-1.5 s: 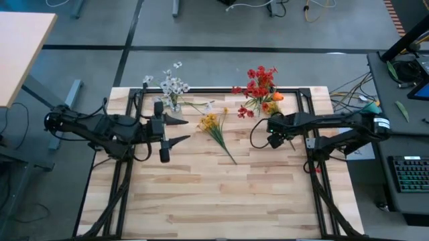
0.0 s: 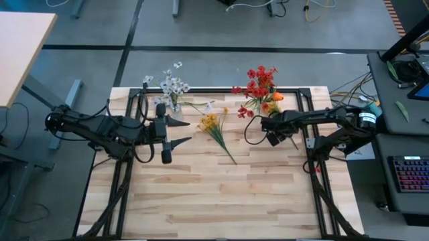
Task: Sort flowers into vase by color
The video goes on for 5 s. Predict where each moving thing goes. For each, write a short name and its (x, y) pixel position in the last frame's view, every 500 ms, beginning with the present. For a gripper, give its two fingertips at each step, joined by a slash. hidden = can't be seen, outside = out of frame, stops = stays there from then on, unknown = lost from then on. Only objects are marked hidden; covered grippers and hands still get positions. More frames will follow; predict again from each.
yellow flower bunch: (277, 121) (276, 123) (276, 125) (274, 136) (252, 149) (234, 153) (217, 153) (202, 153) (192, 146) (172, 117) (166, 102)
robot's left gripper: (190, 125)/(192, 137) (190, 125)/(192, 137) (190, 125)/(192, 137) (190, 126)/(191, 137) (191, 131)/(192, 142) (200, 149)/(199, 160) (215, 153)/(214, 164) (217, 156)/(217, 163) (212, 151)/(212, 151) (187, 121)/(188, 121) (176, 105)/(176, 105)
robot's right gripper: (284, 134)/(289, 131) (284, 135)/(289, 132) (284, 138)/(285, 138) (287, 152)/(287, 152) (278, 171)/(278, 171) (244, 171)/(244, 171) (215, 162)/(215, 162) (207, 162)/(207, 162) (208, 158)/(208, 152) (213, 154)/(214, 143) (212, 156)/(213, 145)

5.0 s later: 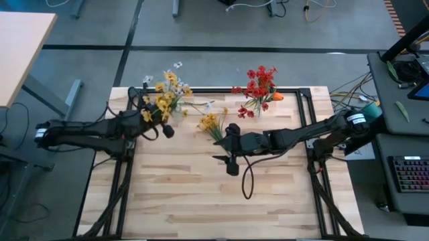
yellow flower bunch: (166, 102) (166, 98) (166, 95) (161, 90) (160, 88) (161, 88) (163, 88) (165, 87) stops
robot's left gripper: (176, 105)/(176, 105) (176, 98)/(176, 98) (176, 97)/(176, 97) (175, 92)/(175, 92) (174, 92)/(174, 92) (175, 92)/(175, 92) stops
robot's right gripper: (212, 156)/(213, 145) (200, 152)/(202, 139) (188, 130)/(193, 116) (181, 122)/(187, 109) (177, 117)/(184, 104) (177, 116)/(183, 103) (176, 114)/(183, 101) (174, 116)/(180, 104) (173, 115)/(180, 103) (175, 111)/(179, 105) (176, 110)/(178, 106)

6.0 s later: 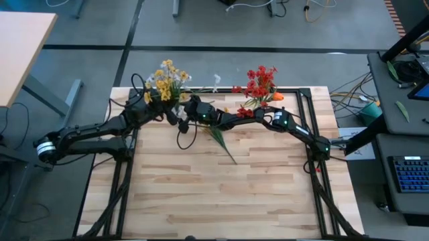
yellow flower bunch: (166, 87) (167, 88) (170, 93) (170, 97) (171, 100) stops
robot's left gripper: (179, 97)/(179, 97) (180, 97)/(180, 97) (181, 102)/(181, 102) (180, 105)/(181, 107) (174, 103)/(177, 109) (174, 105)/(175, 107) (177, 107)/(178, 108) (176, 106)/(177, 108) (172, 105)/(176, 111) stops
robot's right gripper: (172, 115)/(178, 103) (173, 115)/(177, 107) (173, 116)/(177, 108) (173, 116)/(177, 108) (173, 116)/(177, 108) (173, 116)/(177, 108) (173, 116)/(177, 108) (173, 116)/(177, 108) (173, 118)/(178, 108) (174, 119)/(179, 108) (177, 122)/(182, 111)

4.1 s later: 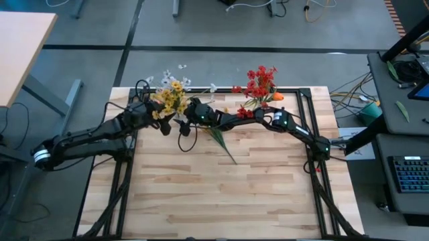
robot's left gripper: (171, 105)/(176, 112) (169, 105)/(175, 113) (169, 105)/(175, 113) (167, 103)/(173, 111) (164, 107)/(171, 114) (160, 111)/(167, 116) (157, 106)/(164, 112) (153, 102)/(160, 108) (148, 101)/(155, 107) (150, 101)/(157, 107) (156, 105)/(162, 111)
robot's right gripper: (174, 118)/(179, 108) (175, 120)/(180, 109) (177, 122)/(182, 111) (181, 123)/(186, 112) (185, 125)/(189, 113) (200, 131)/(204, 119) (213, 138)/(217, 126) (214, 140)/(220, 129) (216, 142)/(221, 134) (218, 140)/(218, 139) (220, 141)/(220, 141)

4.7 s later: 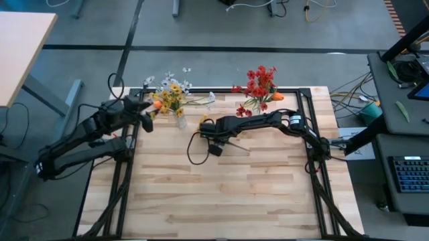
yellow flower bunch: (216, 132) (209, 129) (202, 125) (196, 122) (192, 111) (189, 102) (187, 99) stops
robot's left gripper: (153, 103)/(160, 110) (157, 106)/(163, 112) (165, 111)/(169, 119) (170, 116)/(174, 125) (169, 112)/(175, 125) (171, 110)/(177, 122) (173, 111)/(180, 124) (174, 110)/(181, 122) (176, 110)/(184, 122) (178, 111)/(185, 122) (180, 113)/(185, 121)
robot's right gripper: (219, 139)/(219, 138) (217, 144)/(217, 143) (203, 138)/(203, 137) (191, 127)/(191, 127) (189, 112)/(189, 112) (183, 106)/(183, 106) (183, 103)/(183, 103) stops

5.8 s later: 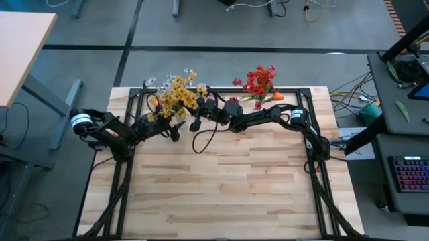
yellow flower bunch: (183, 98) (183, 101) (183, 104) (182, 106) (182, 107) (183, 107) (182, 106) stops
robot's right gripper: (180, 100)/(180, 100) (180, 102)/(180, 102) (180, 104)/(180, 104) (179, 106)/(179, 106) (179, 109)/(179, 109) (180, 108)/(181, 108) (180, 110)/(181, 107) (180, 116)/(184, 106) (187, 120)/(191, 108) (200, 121)/(204, 109) (201, 121)/(204, 109)

